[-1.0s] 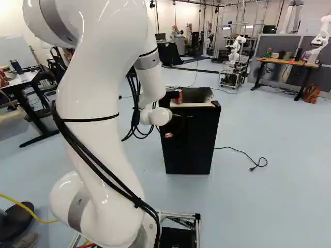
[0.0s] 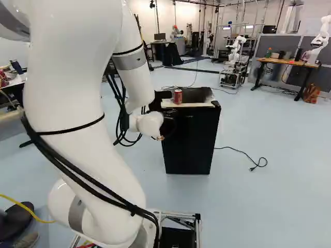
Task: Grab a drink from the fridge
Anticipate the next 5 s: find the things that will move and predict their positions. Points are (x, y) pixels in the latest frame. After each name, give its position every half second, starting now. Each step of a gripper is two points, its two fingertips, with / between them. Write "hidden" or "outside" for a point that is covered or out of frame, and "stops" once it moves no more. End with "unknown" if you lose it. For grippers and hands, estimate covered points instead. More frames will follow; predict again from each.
red soda can: (178, 97) (178, 97) (178, 97) (178, 97) (178, 97) (178, 95) (178, 94) (179, 92) (179, 89) (177, 90) (172, 92)
black two-finger gripper: (158, 111)/(177, 111) (162, 105)/(181, 105) (167, 100)/(184, 99) (170, 97)/(187, 97) (173, 95)/(190, 95) (173, 94)/(187, 94) (174, 93)/(185, 94) (174, 91)/(183, 92) (175, 88)/(184, 89) (173, 89)/(182, 90) (168, 91)/(178, 92)

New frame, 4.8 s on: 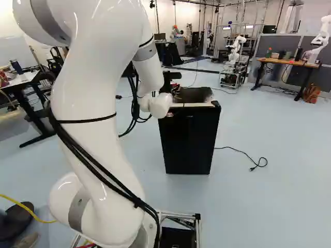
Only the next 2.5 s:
red soda can: (175, 90) (169, 95) (161, 104) (155, 114) (152, 121) (152, 123)
black two-finger gripper: (171, 90)/(180, 90) (164, 94)/(174, 94) (156, 103)/(167, 103) (150, 112)/(162, 112) (147, 119)/(159, 119) (146, 121)/(159, 121)

